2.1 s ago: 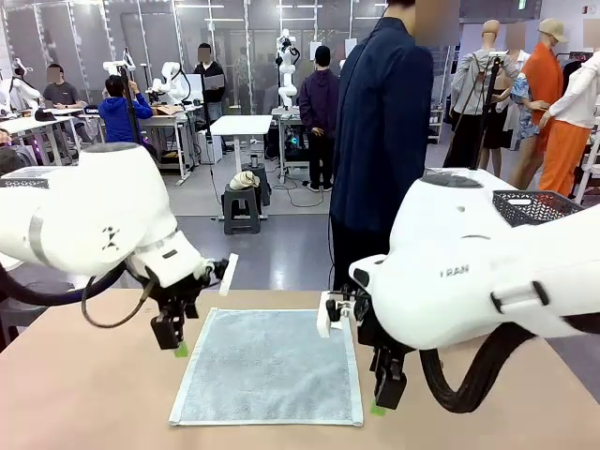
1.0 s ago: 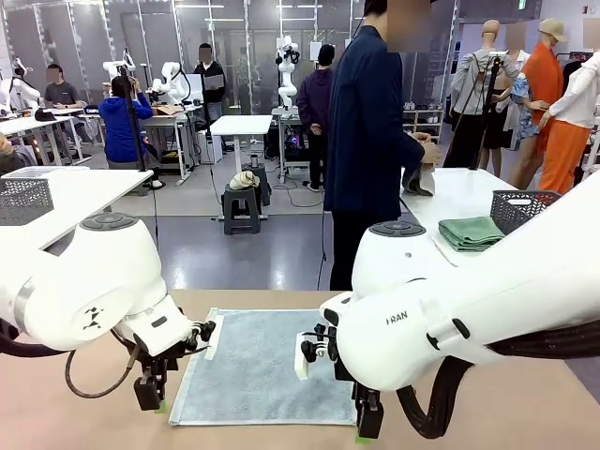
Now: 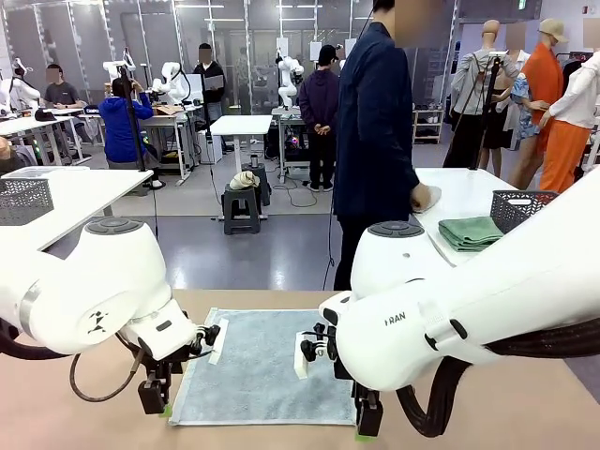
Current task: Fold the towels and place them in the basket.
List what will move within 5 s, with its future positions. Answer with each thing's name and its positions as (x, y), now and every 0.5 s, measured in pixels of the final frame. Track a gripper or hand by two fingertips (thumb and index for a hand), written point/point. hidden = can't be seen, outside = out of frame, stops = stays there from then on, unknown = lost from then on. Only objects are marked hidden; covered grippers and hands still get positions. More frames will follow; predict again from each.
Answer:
light blue towel: (269, 368) (269, 368) (269, 368) (269, 368) (269, 368) (269, 368) (270, 368) (270, 368) (271, 367) (271, 361) (271, 353)
beige towel: (424, 197) (474, 154) (466, 176) (450, 200) (448, 198) (448, 196) (452, 197) (451, 195) (449, 192) (446, 182) (449, 189)
hand on the left: (429, 194)/(427, 205) (490, 128)/(492, 136) (466, 163)/(467, 171) (437, 196)/(436, 204) (449, 190)/(450, 197) (475, 189)/(477, 195) (481, 197)/(486, 202) (472, 197)/(474, 204) (412, 203)/(405, 213) (382, 209)/(377, 217) outside
hand on the right: outside (460, 100)/(466, 105) outside outside outside outside (433, 176)/(438, 182) outside (434, 173)/(440, 180) (437, 155)/(446, 159) (449, 175)/(458, 175)
robot's left gripper: (165, 416)/(178, 375) (169, 434)/(183, 393) (176, 440)/(190, 399) (178, 440)/(192, 401) (184, 433)/(193, 404) (190, 422)/(193, 413) (192, 416)/(193, 415) (194, 414)/(194, 413) (195, 413)/(195, 412) (200, 384)/(201, 383) (195, 373)/(195, 372)
robot's right gripper: (357, 403)/(359, 443) (360, 403)/(363, 443) (358, 407)/(361, 447) (355, 405)/(358, 445) (353, 407)/(355, 438) (353, 414)/(353, 428) (353, 422)/(353, 423) (352, 421)/(353, 424) (351, 418)/(351, 421) (336, 384)/(336, 387) (339, 368)/(339, 371)

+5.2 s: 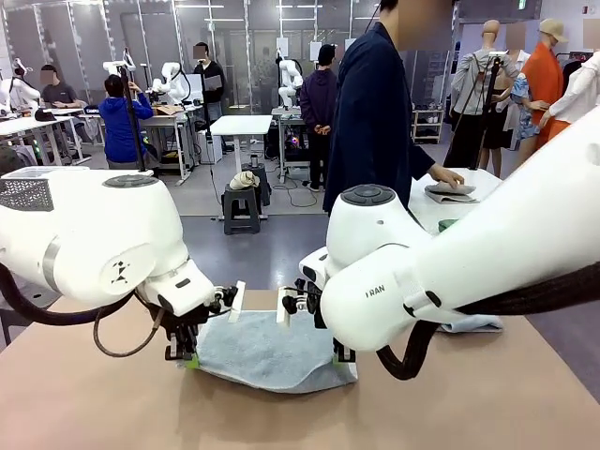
light blue towel: (271, 350) (270, 344) (270, 336) (271, 329) stops
beige towel: (450, 192) hidden hidden hidden hidden hidden hidden hidden (481, 224) stops
hand on the left: outside outside outside outside outside outside outside outside (497, 224)/(504, 232) (469, 235)/(475, 244) (407, 251)/(406, 263)
robot's left gripper: (194, 365)/(194, 364) (203, 332)/(203, 331) (209, 307)/(209, 306) (216, 300)/(216, 299) (219, 298)/(219, 297) (220, 304)/(222, 293) (223, 293)/(224, 276) (213, 270)/(218, 253) (167, 243)/(175, 227) (111, 258)/(123, 243) (104, 266)/(117, 252)
robot's right gripper: (338, 359)/(338, 362) (332, 331)/(332, 333) (336, 306)/(336, 307) (336, 299)/(336, 301) (340, 298)/(340, 299) (341, 293)/(339, 306) (339, 276)/(336, 297) (352, 249)/(333, 267) (356, 260)/(327, 274) (359, 254)/(330, 268) (359, 254)/(330, 268)

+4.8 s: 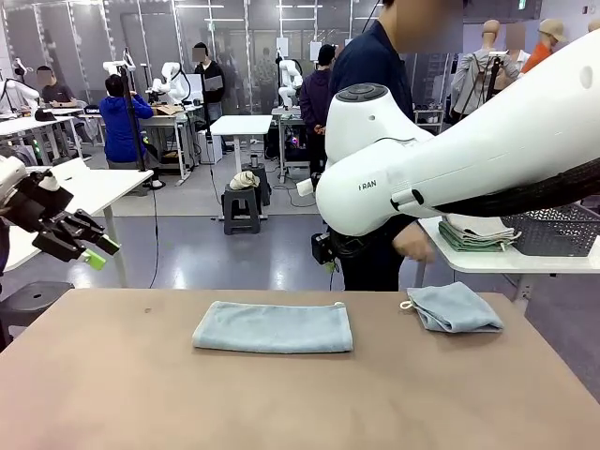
beige towel: (479, 227) (479, 227) (479, 227) (475, 225) (472, 223) (470, 225) hidden hidden hidden (477, 144) hidden
stack of green towels: (472, 234) (472, 234) (472, 234) (470, 235) (467, 235) (465, 238) hidden hidden hidden (476, 153) hidden
dark gray plastic basket: (544, 222) (544, 222) (544, 222) (544, 222) (544, 222) (525, 216) (477, 199) (457, 191) stops
hand on the left: (427, 247)/(430, 261) (377, 257)/(370, 265) (466, 228)/(470, 237) (467, 231)/(470, 242) (467, 234)/(470, 246) (463, 233)/(465, 251) outside (481, 146)/(486, 155) (475, 145)/(480, 155) (468, 144)/(473, 155) outside
robot's right gripper: (359, 254)/(330, 268) (360, 255)/(331, 268) (378, 257)/(344, 264) (373, 268)/(338, 269) (371, 279)/(337, 277) (371, 278)/(336, 277) (370, 304)/(338, 299) (365, 320)/(334, 315) (361, 322)/(331, 317) (357, 324)/(327, 319) (358, 328)/(328, 323)

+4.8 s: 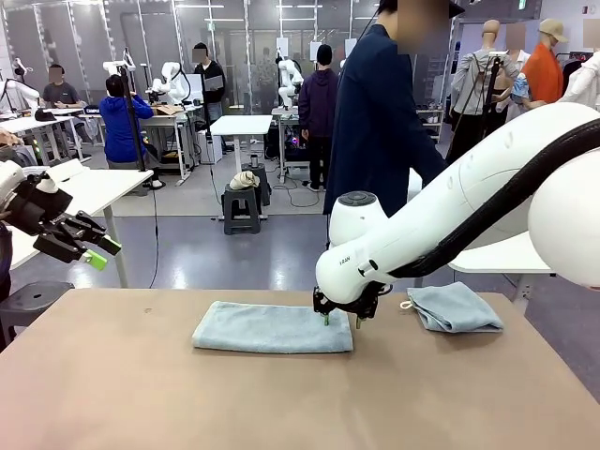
light blue towel: (273, 328) (273, 328) (275, 328) (284, 328) (307, 324) (302, 324) (286, 324) (277, 324) (273, 324) stops
hand on the right: outside outside (442, 168)/(451, 168) (439, 169)/(449, 168) (438, 169)/(449, 168) (425, 179)/(433, 178) (397, 238)/(395, 242) outside outside outside outside
robot's right gripper: (357, 326)/(328, 322) (354, 329)/(331, 326) (342, 328)/(340, 327) (343, 326)/(341, 326) (367, 308)/(365, 308) (347, 298)/(344, 298) (304, 301)/(302, 302) (276, 304)/(273, 305) (259, 302)/(257, 302) (256, 303)/(246, 301) (260, 304)/(239, 299)

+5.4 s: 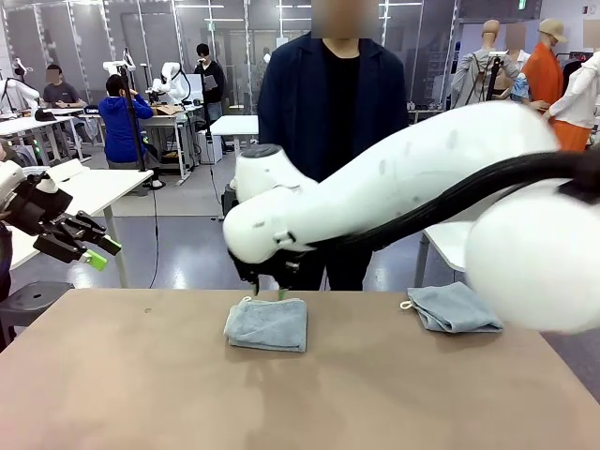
hand on the left: outside (254, 248)/(250, 258) (268, 249)/(264, 258) (277, 251)/(273, 259) (280, 250)/(276, 258) stops
hand on the right: outside (353, 246)/(354, 256) (356, 249)/(358, 259) (366, 251)/(367, 261) (373, 252)/(374, 262) (377, 253)/(377, 263) (378, 253)/(378, 263) outside outside outside outside
robot's right gripper: (278, 297)/(255, 291) (315, 290)/(290, 286) (317, 291)/(292, 286) (317, 290)/(292, 285) (317, 290)/(292, 285) (316, 294)/(291, 289) (323, 306)/(299, 302) (322, 317)/(298, 313) (317, 326)/(294, 320) (314, 331)/(291, 324) (308, 330)/(285, 323)

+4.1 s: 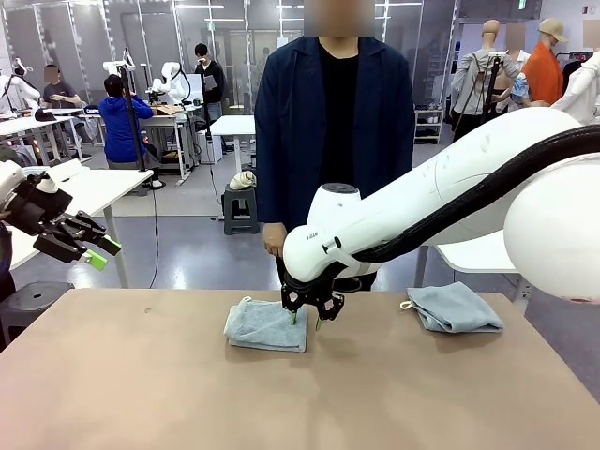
light blue towel: (267, 324) (267, 324) (267, 324) (267, 324) (268, 324) (268, 324) (274, 313) (335, 277) (380, 257) (410, 255) (427, 269)
robot's right gripper: (316, 328)/(294, 321) (312, 332)/(290, 325) (307, 329)/(285, 323) (298, 330)/(294, 329) (297, 329)/(296, 329) (297, 329)/(295, 328) (302, 298)/(300, 298) (344, 247)/(342, 247) (382, 225)/(380, 225) (416, 229)/(415, 230) (433, 246)/(432, 246)

